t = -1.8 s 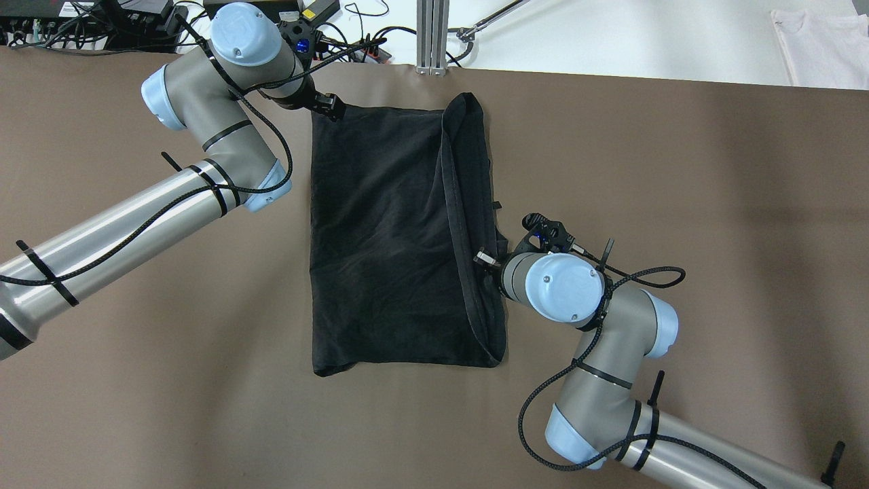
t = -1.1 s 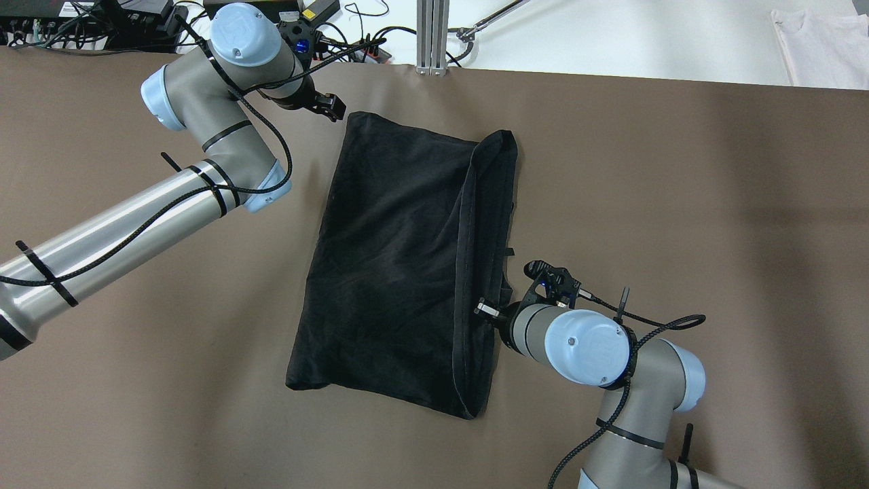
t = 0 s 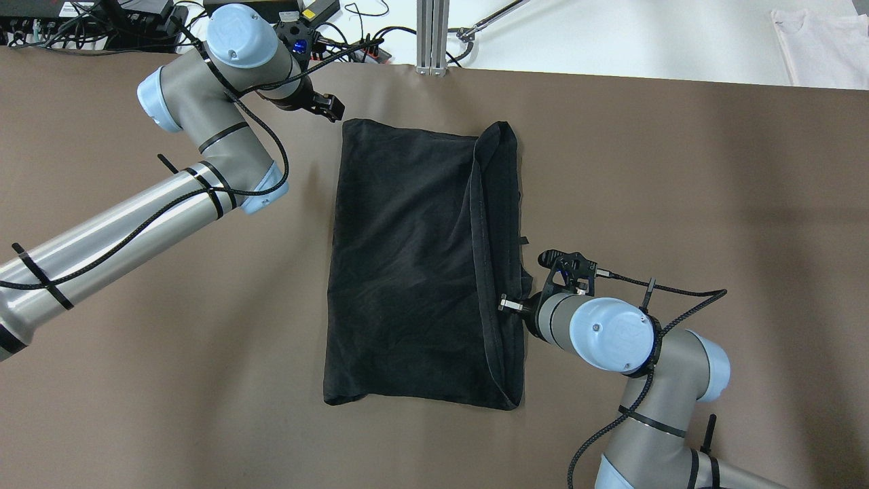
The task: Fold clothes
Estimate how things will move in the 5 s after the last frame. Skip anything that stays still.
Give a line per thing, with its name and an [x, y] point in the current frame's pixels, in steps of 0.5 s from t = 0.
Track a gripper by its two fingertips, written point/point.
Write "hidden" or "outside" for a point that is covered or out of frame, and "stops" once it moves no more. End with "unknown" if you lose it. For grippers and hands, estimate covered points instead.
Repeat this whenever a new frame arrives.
black garment: [425, 265] [425, 265] [425, 265] [425, 265] [425, 265] [425, 265] [425, 265] [440, 279] [444, 285] stops
robot's left gripper: [291, 106]/[333, 118] [290, 106]/[332, 118] [289, 107]/[331, 119] [289, 107]/[331, 119] [290, 109]/[332, 121] [289, 112]/[330, 124] [289, 115]/[330, 127] [288, 117]/[329, 129] [289, 119]/[330, 131] [293, 118]/[335, 128] [312, 151]/[355, 147]
robot's right gripper: [518, 306]/[521, 307] [495, 299]/[528, 308] [474, 358]/[521, 354] [483, 379]/[511, 365] [491, 373]/[503, 366] [496, 369]/[496, 368] [508, 365]/[508, 364] [542, 389]/[542, 389] [524, 411]/[541, 407] [495, 364]/[545, 360] [487, 329]/[532, 346]

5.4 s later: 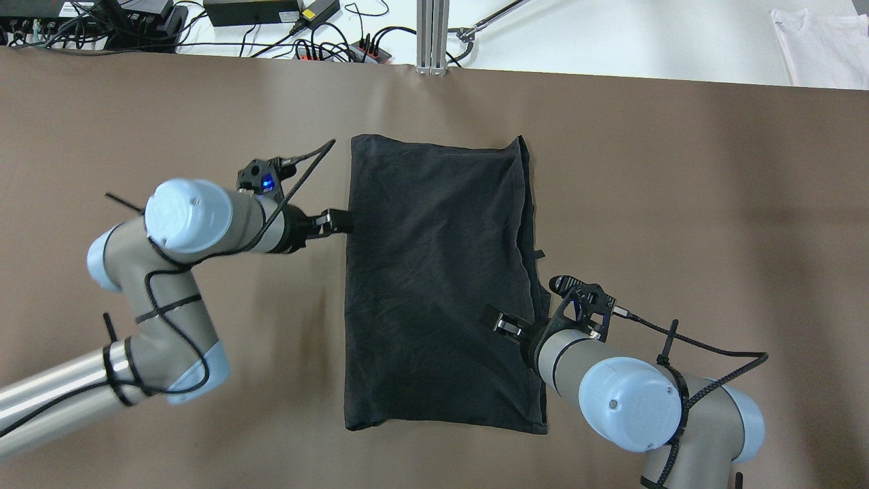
robot's left gripper: [307, 238]/[351, 225] [305, 346]/[347, 327] [335, 413]/[378, 394] [335, 416]/[377, 397] [349, 408]/[371, 398] [352, 411]/[374, 402] [366, 411]/[367, 411] stops
robot's right gripper: [492, 313]/[536, 334] [494, 312]/[538, 333] [494, 313]/[539, 333] [494, 313]/[539, 334] [494, 313]/[539, 334] [495, 313]/[539, 334] [503, 318]/[546, 338] [521, 326]/[561, 346] [519, 337]/[555, 359] [519, 346]/[547, 365] [521, 353]/[537, 365]

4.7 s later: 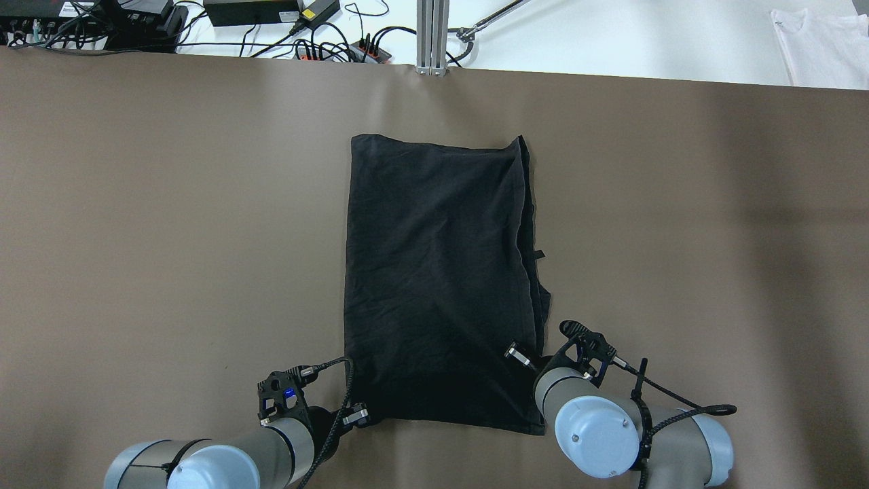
black garment: [444, 285] [443, 285] [442, 285] [441, 285] [439, 310] [445, 296] [446, 261] [445, 251] stops
robot's left gripper: [363, 409]/[364, 409] [362, 409]/[363, 408] [362, 408]/[363, 408] [368, 402]/[369, 402] [344, 418]/[346, 418] [351, 337]/[353, 336] [364, 228]/[365, 227] [384, 170]/[386, 170] [370, 160]/[391, 156] [333, 161]/[380, 151] [329, 162]/[376, 152]
robot's right gripper: [518, 347]/[545, 366] [521, 354]/[536, 365] [521, 357]/[527, 362] [510, 353]/[514, 357] [504, 391]/[508, 394] [520, 337]/[524, 340] [528, 267]/[532, 270] [515, 237]/[519, 240] [508, 207]/[525, 218] [490, 218]/[528, 246] [485, 238]/[511, 269]

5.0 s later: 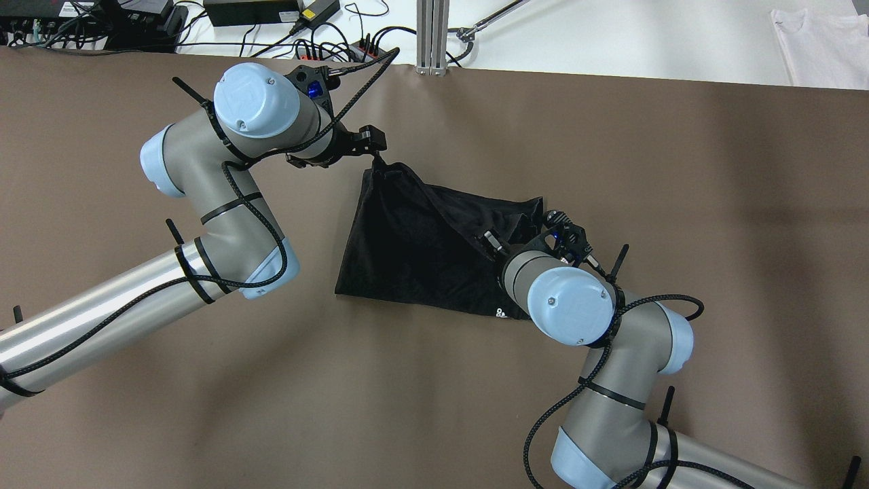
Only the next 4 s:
robot's left gripper: [329, 162]/[375, 152] [327, 163]/[374, 153] [322, 165]/[369, 155] [320, 167]/[366, 157] [312, 171]/[359, 161] [208, 180]/[256, 179] [27, 149]/[83, 165] outside outside
robot's right gripper: [485, 238]/[509, 268] [511, 225]/[511, 225] [524, 177]/[524, 177] [529, 166]/[530, 168] [513, 161]/[544, 178] [593, 195]/[638, 195] [750, 190]/[803, 168] outside outside

